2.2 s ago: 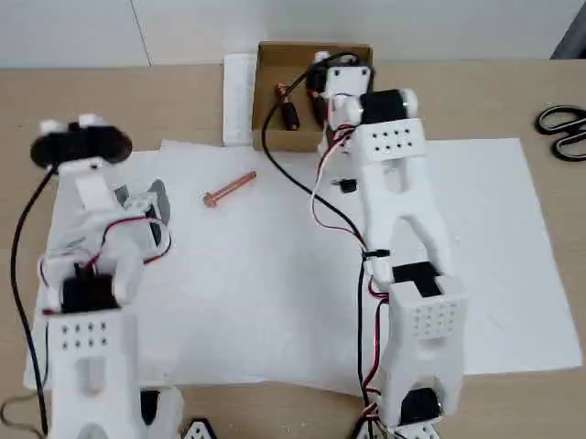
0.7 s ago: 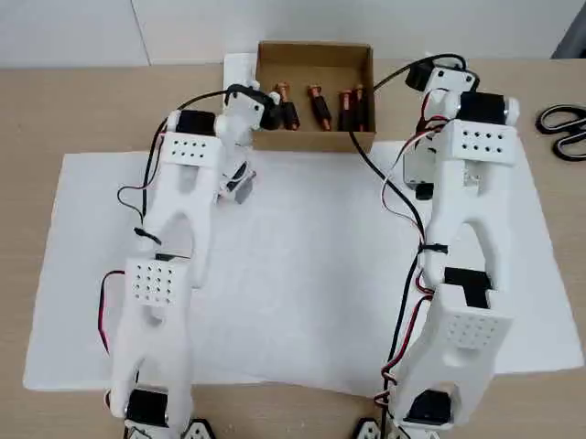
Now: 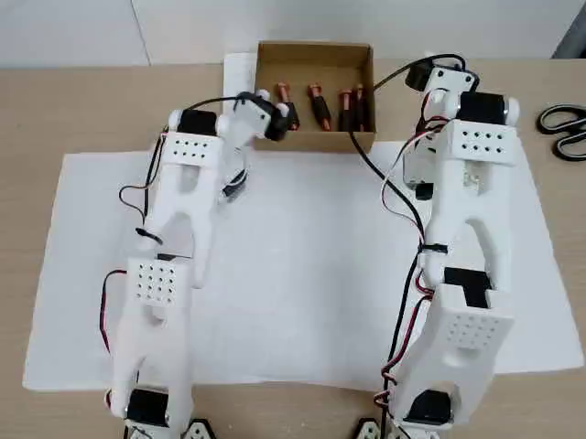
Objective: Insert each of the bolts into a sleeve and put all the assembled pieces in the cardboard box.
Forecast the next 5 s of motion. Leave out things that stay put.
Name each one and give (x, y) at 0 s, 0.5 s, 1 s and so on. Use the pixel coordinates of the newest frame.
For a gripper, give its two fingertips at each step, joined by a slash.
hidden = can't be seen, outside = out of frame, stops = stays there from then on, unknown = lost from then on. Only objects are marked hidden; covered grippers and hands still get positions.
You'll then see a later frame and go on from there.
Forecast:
copper bolt: hidden (225, 160) (224, 215) (230, 231) (233, 238) stops
left gripper: (221, 187)/(228, 197) (214, 161)/(220, 174) (216, 209)/(215, 223) (221, 224)/(220, 237) (226, 232)/(225, 243) (229, 232)/(228, 245) (233, 215)/(232, 228) (232, 177)/(242, 186) (215, 166)/(236, 166) (212, 218)/(239, 207) (210, 242)/(241, 229)
right gripper: (436, 182)/(454, 184) (436, 182)/(454, 184) (436, 182)/(454, 184) (432, 181)/(450, 183) (426, 181)/(445, 182) stops

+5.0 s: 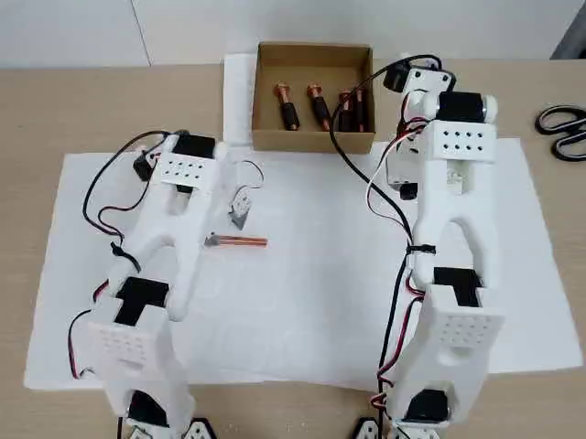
copper bolt: (234, 241) (234, 241) (234, 242) (225, 241) (220, 233) (222, 224) (226, 224) (229, 224) (232, 224) (229, 215) (223, 176)
white paper sheet: (282, 267) (282, 267) (282, 267) (263, 277) (251, 283) (252, 282) (254, 280) (256, 278) (257, 277) (261, 273) (262, 272)
left gripper: (210, 242)/(241, 229) (210, 243)/(244, 227) (215, 255)/(244, 239) (214, 249)/(232, 238) (214, 237)/(226, 234) (216, 224)/(230, 228) (220, 221)/(235, 225) (224, 217)/(240, 222) (227, 216)/(243, 221) (225, 205)/(241, 210) (218, 165)/(234, 169)

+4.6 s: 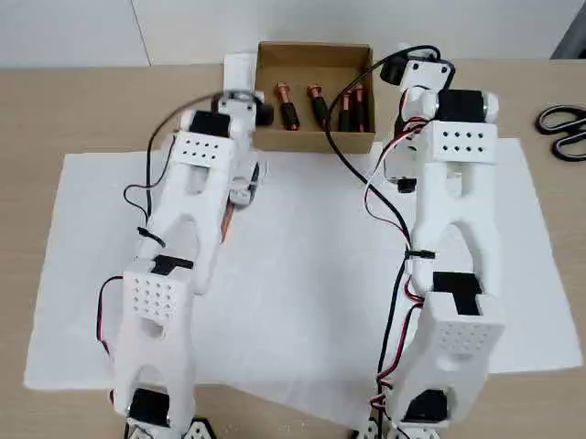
copper bolt: (229, 213) (222, 167) (214, 173) (201, 158) (184, 133) (170, 125) (211, 121) (266, 119) (263, 154) (303, 157) (308, 160)
black sleeve: hidden hidden hidden hidden (423, 244) (411, 237) (374, 231) (331, 226) (325, 226) (324, 226) (315, 232)
left gripper: (224, 202)/(241, 207) (216, 155)/(233, 159) (209, 154)/(227, 157) (196, 136)/(215, 138) (175, 119)/(196, 119) (160, 118)/(183, 118) (201, 115)/(226, 116) (255, 112)/(282, 114) (251, 145)/(277, 146) (295, 151)/(315, 148) (300, 153)/(322, 153)
right gripper: (421, 177)/(439, 178) (418, 171)/(436, 173) (415, 151)/(442, 148) (415, 202)/(446, 196) (408, 244)/(435, 241) (397, 235)/(424, 236) (361, 230)/(388, 229) (319, 226)/(344, 220) (312, 227)/(337, 220) (311, 227)/(336, 220) (303, 233)/(326, 227)

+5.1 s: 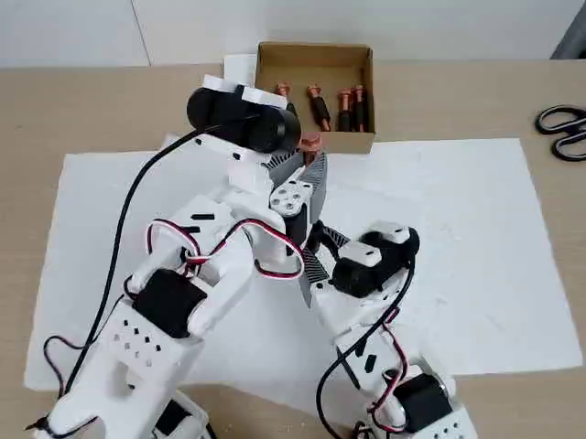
copper bolt: (309, 160) (317, 170) (318, 177) (319, 186) (307, 204) (316, 212) (315, 218) (320, 230) (348, 214) (378, 187) hidden
black sleeve: (313, 233) (314, 234) (314, 234) hidden hidden hidden hidden hidden (348, 221) (378, 194) hidden
left gripper: (301, 154)/(323, 154) (309, 163)/(331, 163) (309, 170)/(331, 173) (310, 178)/(330, 182) (299, 197)/(320, 198) (309, 208)/(326, 210) (303, 209)/(327, 215) (263, 200)/(294, 206) (181, 204)/(215, 203) (136, 233)/(170, 229) (131, 246)/(166, 242)
right gripper: (301, 234)/(324, 228) (302, 233)/(326, 226) (302, 233)/(326, 227) (302, 234)/(326, 228) (299, 235)/(322, 229) (303, 234)/(327, 228) (303, 234)/(327, 228) (309, 235)/(332, 229) (335, 217)/(362, 212) (348, 165)/(375, 161) (313, 110)/(330, 106)

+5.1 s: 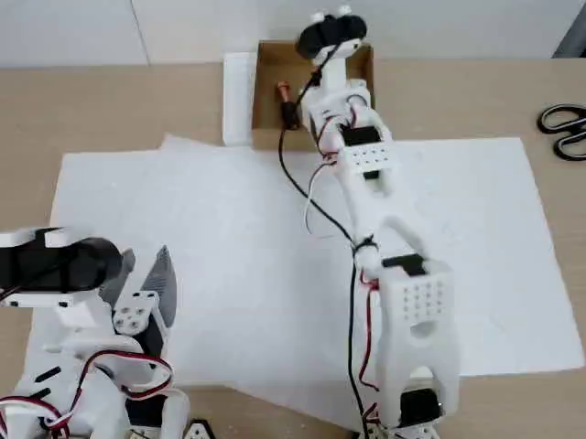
copper bolt with black sleeve: (287, 107) (286, 107) (268, 110) stops
left gripper: (130, 249)/(165, 245) (134, 251)/(168, 247) (137, 252)/(170, 247) (123, 255)/(158, 249) (110, 261)/(146, 255) (110, 276)/(144, 270) (132, 270)/(165, 264) (163, 269)/(190, 264) (176, 273)/(200, 268) stops
right gripper: (306, 99)/(321, 95) (298, 107)/(315, 103) (295, 105)/(323, 99) (326, 57)/(367, 51) (361, 46)/(414, 38) (404, 174)/(454, 163) (411, 264)/(448, 258) (398, 261)/(424, 255) (390, 253)/(409, 249) (387, 253)/(405, 250) (387, 253)/(405, 250)

